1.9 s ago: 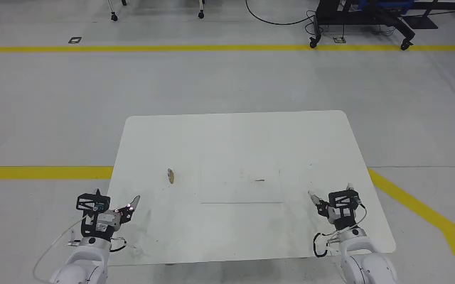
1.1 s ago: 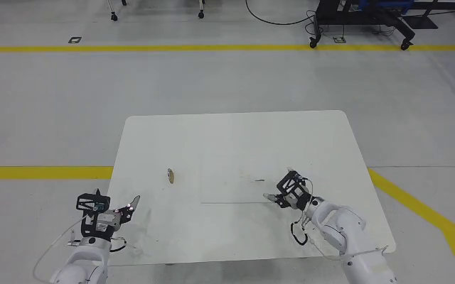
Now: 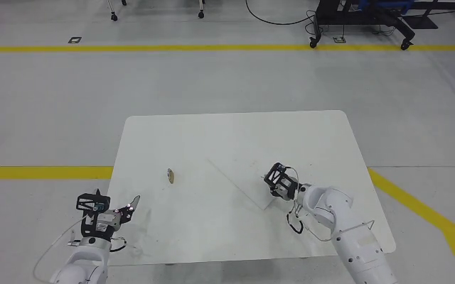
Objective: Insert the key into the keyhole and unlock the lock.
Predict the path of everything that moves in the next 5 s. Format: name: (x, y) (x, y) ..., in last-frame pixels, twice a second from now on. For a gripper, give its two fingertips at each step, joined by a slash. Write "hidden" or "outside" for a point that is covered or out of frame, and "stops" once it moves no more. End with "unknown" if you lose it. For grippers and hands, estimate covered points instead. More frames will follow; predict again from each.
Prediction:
small metal key: (265, 177) (260, 179) (255, 180) (246, 185) (238, 190) (228, 195) (223, 201) (220, 203) (220, 201) stops
robot's left gripper: (95, 191)/(141, 198) (95, 191)/(141, 198) (95, 191)/(141, 198) (140, 179)/(172, 202) (176, 194)/(193, 221) (201, 189)/(194, 200) (211, 199)/(208, 207) (215, 201)/(214, 206) (217, 201)/(217, 202) (215, 199)/(215, 200) (214, 197)/(213, 202)
robot's right gripper: (263, 179)/(264, 178) (258, 180)/(258, 180) (254, 182)/(254, 181) (244, 187)/(244, 187) (242, 185)/(242, 184) (229, 195)/(229, 195) (225, 201)/(225, 201) (221, 202)/(221, 202) stops

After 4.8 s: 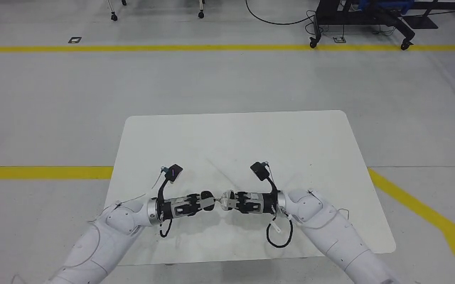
small metal key: (220, 200) (223, 195) (225, 192) stops
brass padlock: (171, 176) (171, 176) (171, 176) (171, 176) (171, 176) (171, 175) (172, 176) (174, 177) (174, 176) (171, 170) (181, 173)
robot's left gripper: (215, 200)/(215, 200) (186, 183)/(186, 200) (147, 178)/(170, 187) (155, 174)/(177, 176) (164, 174)/(176, 175) (169, 172)/(170, 172) (169, 177)/(178, 179) (172, 172)/(177, 174) (176, 173)/(176, 174) (170, 164)/(170, 164) (177, 166)/(177, 166)
robot's right gripper: (220, 202)/(220, 202) (225, 196)/(225, 195) stops

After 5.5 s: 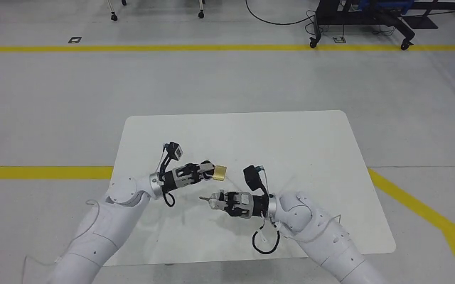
small metal key: (207, 200) (218, 182) (230, 171) (225, 178) (230, 173) (240, 160) (231, 163) (228, 168) (222, 175) (227, 177) (230, 179)
brass padlock: (217, 173) (220, 173) (218, 175) (216, 170) (218, 172) (220, 171) (225, 177) (224, 179) (213, 175) (205, 172) (200, 172)
robot's left gripper: (214, 166)/(214, 165) (218, 173)/(218, 173) (215, 172)/(215, 172) (212, 169)/(212, 168) (214, 174)/(214, 173) (214, 172)/(214, 172) (223, 179)/(223, 179) (224, 179)/(224, 179) (220, 173)/(220, 174) (203, 164)/(203, 164) (203, 163)/(203, 163)
robot's right gripper: (208, 203)/(208, 202) (218, 187)/(218, 186) (229, 174)/(229, 174) (225, 181)/(225, 181) (228, 177)/(228, 176) (240, 161)/(240, 161) (232, 166)/(232, 166) (229, 172)/(229, 171) (222, 180)/(222, 180) (235, 176)/(234, 175) (231, 182)/(231, 181)

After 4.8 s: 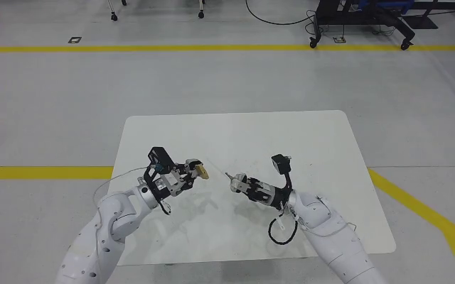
small metal key: (230, 177) (230, 181) (227, 188) (229, 190) (231, 191) (233, 192) (227, 189) (228, 177) stops
brass padlock: (200, 170) (198, 173) (210, 180) (211, 176) (213, 173) (214, 170) (213, 159) (220, 160) stops
robot's left gripper: (203, 163)/(203, 164) (199, 164)/(199, 164) (211, 171)/(211, 172) (213, 176)/(213, 176) (217, 169)/(217, 169) (219, 159)/(219, 159) (217, 150)/(217, 150) (223, 152)/(223, 151) (224, 152)/(224, 152) (225, 153)/(225, 153) (221, 149)/(221, 149)
robot's right gripper: (231, 182)/(231, 182) (229, 186)/(229, 185) (227, 192)/(227, 192) (227, 196)/(227, 195) (235, 195)/(235, 194) (234, 198)/(234, 198) (227, 194)/(227, 194) (229, 181)/(229, 181) (228, 178)/(228, 178) stops

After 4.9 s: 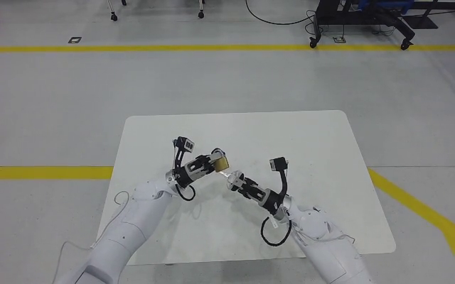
small metal key: (227, 175) (230, 175) (242, 161) (238, 162) (237, 163) (237, 165) (236, 166) stops
brass padlock: (220, 161) (218, 158) (220, 151) (227, 150) (228, 151) (228, 153) (227, 154) (226, 155) (226, 155) (228, 156) (230, 157)
robot's left gripper: (225, 152)/(224, 152) (221, 149)/(221, 149) (222, 142)/(222, 141) (229, 141)/(229, 141) (228, 142)/(228, 142) (229, 144)/(229, 144) (229, 146)/(229, 146) (230, 148)/(230, 148) (227, 146)/(227, 146) (229, 147)/(229, 147) (232, 149)/(232, 149)
robot's right gripper: (228, 177)/(228, 177) (231, 176)/(231, 176) (244, 163)/(244, 163) (239, 164)/(239, 164) (238, 164)/(238, 164) (235, 166)/(235, 166) (236, 170)/(236, 170) (234, 171)/(235, 171) stops

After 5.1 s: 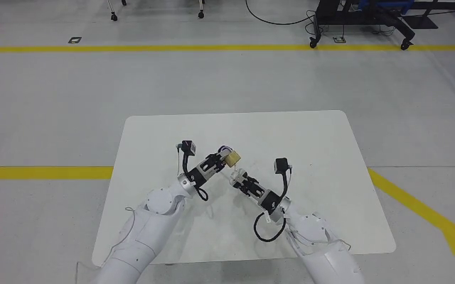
small metal key: (235, 170) (235, 175) (234, 182) (231, 187) (231, 192) stops
brass padlock: (230, 157) (232, 161) (220, 158) (221, 161) (223, 169) (226, 178) (227, 182) (227, 183) stops
robot's left gripper: (232, 149)/(232, 149) (233, 154)/(233, 154) (223, 151)/(223, 151) (224, 154)/(224, 153) (232, 170)/(232, 169) (232, 174)/(232, 174) (233, 176)/(233, 176) (232, 176)/(232, 176) (233, 177)/(233, 177) (233, 179)/(233, 179) (235, 182)/(235, 182)
robot's right gripper: (231, 172)/(231, 172) (228, 178)/(228, 178) (228, 188)/(228, 188) (226, 194)/(226, 194) (223, 203)/(223, 203) (224, 204)/(224, 204) (224, 205)/(224, 205) (225, 204)/(225, 204) (225, 203)/(225, 203) (226, 202)/(226, 202) (227, 199)/(227, 199)

